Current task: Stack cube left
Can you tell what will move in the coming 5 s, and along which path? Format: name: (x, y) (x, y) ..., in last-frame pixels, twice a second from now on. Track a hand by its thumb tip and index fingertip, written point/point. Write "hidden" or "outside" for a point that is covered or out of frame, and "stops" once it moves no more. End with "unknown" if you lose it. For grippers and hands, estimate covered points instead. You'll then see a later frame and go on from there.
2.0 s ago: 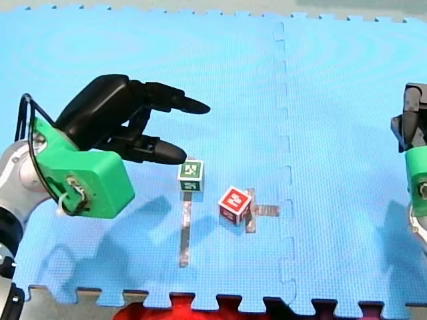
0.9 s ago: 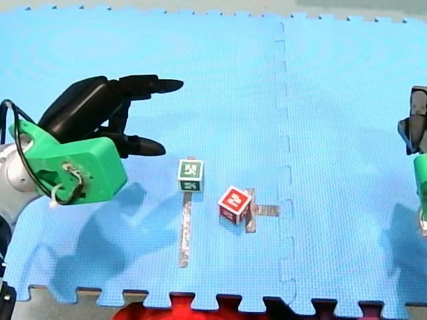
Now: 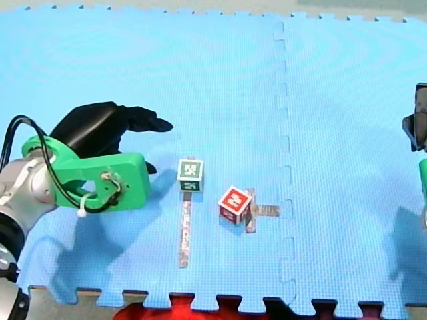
left robot hand: (156, 171)/(172, 127) (161, 178)/(178, 135) (169, 181)/(190, 140) (176, 181)/(200, 141) (173, 185)/(200, 147) (167, 184)/(195, 148) (170, 182)/(198, 147) (181, 182)/(205, 151) (183, 184)/(205, 150) (185, 187)/(209, 154) (183, 193)/(209, 165)

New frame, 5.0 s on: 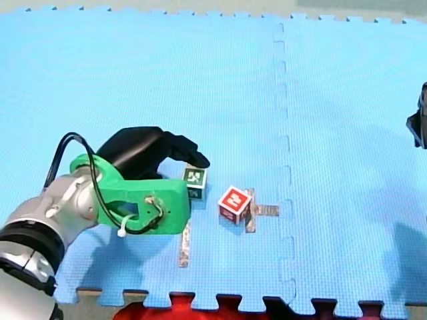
green cube: (193, 183) (189, 185) (191, 171) (208, 139) (221, 142) (237, 153) (227, 151) stops
red cube: (235, 205) (235, 205) (235, 205) (235, 205) (235, 205) (235, 205) (229, 215) stops
left robot hand: (183, 193)/(209, 165) (179, 194)/(204, 167) (185, 180)/(206, 151) (200, 153)/(225, 121) (212, 153)/(237, 124) (227, 162)/(251, 137) (241, 176)/(245, 166) (242, 182)/(244, 174) (231, 180)/(241, 162) (210, 174)/(230, 126) (201, 180)/(219, 115)
right robot hand: (426, 87)/(416, 145) (424, 85)/(414, 145) (422, 85)/(412, 143) (418, 88)/(410, 147) stops

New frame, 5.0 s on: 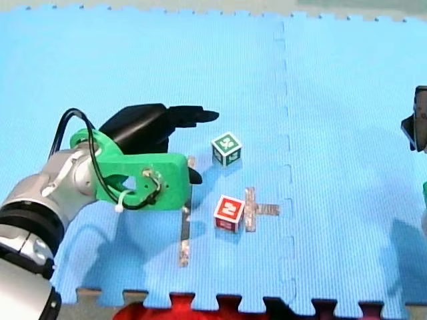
green cube: (226, 151) (226, 151) (226, 151) (226, 151) (226, 151) (226, 151) (225, 151) (224, 151) (217, 155) stops
left robot hand: (201, 181)/(218, 115) (205, 188)/(213, 127) (211, 183)/(224, 131) (218, 176)/(231, 127) (224, 173)/(234, 130) (230, 173)/(236, 134) (226, 175)/(235, 137) (221, 179)/(234, 141) (204, 180)/(217, 146) (198, 176)/(213, 147) (202, 177)/(217, 150)
right robot hand: (421, 90)/(412, 149) (420, 91)/(412, 150) (420, 93)/(412, 151) (418, 95)/(410, 153) (418, 99)/(410, 156) (422, 101)/(413, 158) (425, 99)/(417, 156) (426, 97)/(420, 154) (426, 94)/(421, 150) (426, 94)/(419, 152) (424, 95)/(416, 153)

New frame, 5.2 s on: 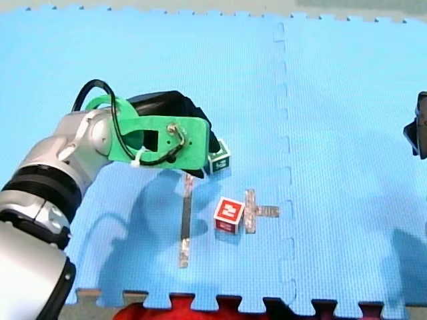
green cube: (216, 155) (216, 156) (216, 154) (210, 152) (202, 151) (206, 149) (206, 149) (206, 147) (205, 142) (201, 139) (200, 139)
left robot hand: (203, 177)/(218, 151) (222, 183)/(233, 144) (226, 190)/(236, 141) (213, 195)/(228, 139) (191, 192)/(214, 143) (188, 186)/(213, 153) (195, 176)/(215, 142) (210, 173)/(217, 129) (219, 172)/(209, 123) (213, 167)/(200, 121) (204, 166)/(196, 125)
right robot hand: (424, 96)/(415, 153) (424, 98)/(415, 155) (425, 100)/(416, 157) (426, 101)/(421, 156) (426, 100)/(426, 155) (426, 103)/(423, 155) (426, 102)/(420, 156) (426, 101)/(419, 157) (426, 100)/(420, 155) (426, 103)/(423, 155) (426, 106)/(422, 159)

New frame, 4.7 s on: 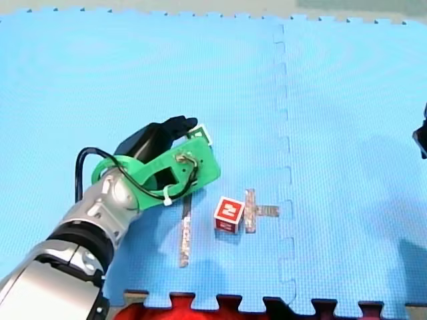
green cube: (199, 139) (201, 140) (198, 145) (199, 149) (203, 155) (216, 174) (218, 176) (218, 176) (216, 171) stops
left robot hand: (209, 166)/(197, 122) (202, 167)/(196, 127) (193, 170)/(193, 133) (192, 170)/(193, 136) (193, 174)/(199, 141) (195, 186)/(207, 170) (192, 201)/(206, 193) (196, 206)/(218, 172) (196, 213)/(207, 157) (197, 210)/(207, 151) (201, 200)/(207, 147)
right robot hand: (426, 104)/(423, 156) (426, 108)/(422, 161) (426, 111)/(424, 161) (426, 111)/(422, 162) (426, 111)/(421, 163) (426, 112)/(417, 167) (424, 111)/(415, 166) (425, 112)/(417, 167) (426, 111)/(418, 167) (426, 112)/(419, 167) (424, 114)/(416, 169)

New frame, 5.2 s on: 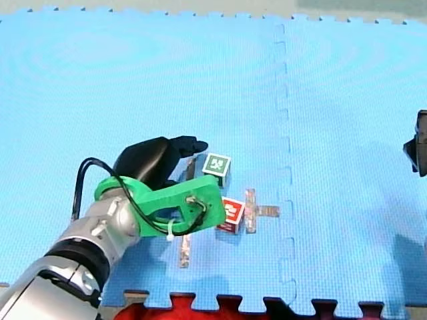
green cube: (216, 171) (221, 176) (222, 182) (222, 183) (223, 182) (224, 182) (225, 183) (222, 175) (222, 175) stops
left robot hand: (203, 196)/(207, 145) (208, 184)/(214, 163) (205, 191)/(212, 176) (205, 196)/(212, 170) (212, 201)/(218, 154) (218, 199)/(231, 147) (220, 190)/(242, 152) (221, 179)/(240, 160) (222, 178)/(240, 161) (227, 171)/(243, 155) (239, 152)/(252, 139)
right robot hand: (423, 115)/(414, 170) (422, 116)/(413, 171) (420, 118)/(411, 173) (419, 121)/(410, 175) (418, 121)/(410, 176) (416, 122)/(408, 176) (414, 122)/(406, 177) (416, 120)/(407, 176) (417, 121)/(407, 177) (415, 123)/(405, 179) (414, 127)/(404, 182)

